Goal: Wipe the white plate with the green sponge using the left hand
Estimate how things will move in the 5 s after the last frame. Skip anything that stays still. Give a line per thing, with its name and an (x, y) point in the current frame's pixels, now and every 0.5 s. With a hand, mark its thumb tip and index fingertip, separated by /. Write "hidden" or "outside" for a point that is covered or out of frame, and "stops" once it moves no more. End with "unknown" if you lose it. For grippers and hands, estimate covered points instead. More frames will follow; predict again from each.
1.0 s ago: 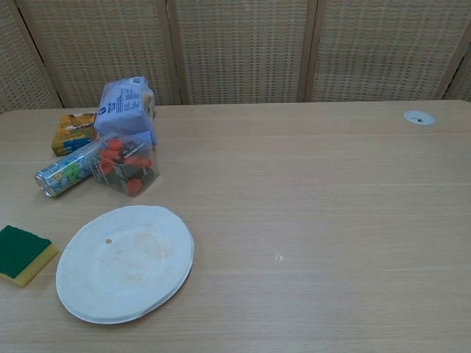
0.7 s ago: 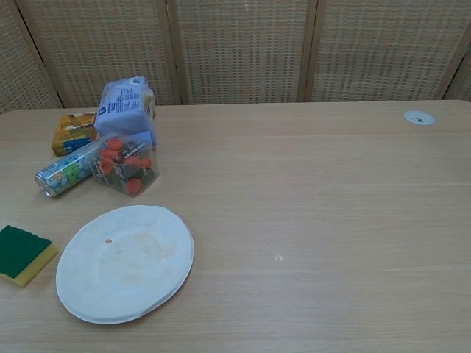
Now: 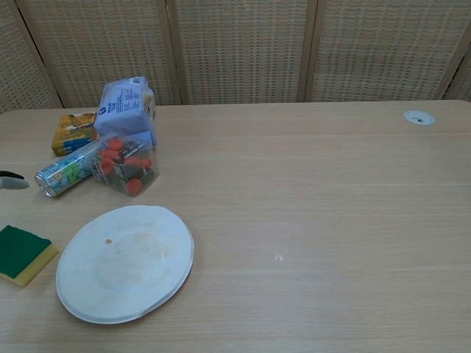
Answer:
green and yellow sponge: (19, 255) (19, 255) (13, 259) (24, 211) (107, 218) (110, 221) (117, 230) (110, 213) (118, 229) (113, 238) (102, 224)
white paper plate: (125, 265) (125, 265) (125, 265) (125, 265) (125, 265) (125, 265) (121, 263) (119, 268) (119, 268) (113, 268) (113, 269)
left robot hand: (0, 239)/(28, 185) (0, 271)/(64, 221) (0, 285)/(41, 243) (27, 235)/(52, 188) (116, 235)/(129, 191) (120, 235)/(130, 194) (130, 245)/(138, 204) (120, 230)/(131, 188) (128, 244)/(139, 201) (126, 252)/(135, 211) (113, 238)/(124, 196)

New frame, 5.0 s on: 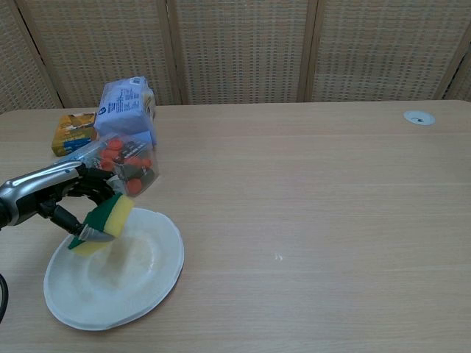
green and yellow sponge: (102, 224) (104, 243) (103, 210) (111, 238) (105, 218) (102, 231) (110, 231) (118, 217) (122, 212) (55, 206) (16, 211)
left robot hand: (113, 238)/(124, 196) (120, 260)/(128, 218) (117, 225)/(126, 182) (126, 249)/(134, 208) (119, 229)/(127, 188) (116, 243)/(123, 201) (124, 246)/(133, 204) (132, 237)/(145, 193) (136, 233)/(148, 189) (65, 228)/(83, 186) (26, 232)/(46, 193)

